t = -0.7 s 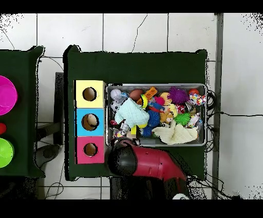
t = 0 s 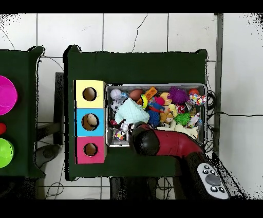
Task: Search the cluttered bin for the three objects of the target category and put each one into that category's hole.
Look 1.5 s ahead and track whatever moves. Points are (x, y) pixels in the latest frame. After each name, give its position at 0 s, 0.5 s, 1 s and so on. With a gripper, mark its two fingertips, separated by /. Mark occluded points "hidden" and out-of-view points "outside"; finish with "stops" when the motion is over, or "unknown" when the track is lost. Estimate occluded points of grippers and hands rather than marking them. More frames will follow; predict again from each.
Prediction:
gripper: (137, 124)/(145, 123) (138, 119)/(146, 118) (132, 105)/(140, 104) (153, 101)/(161, 100)

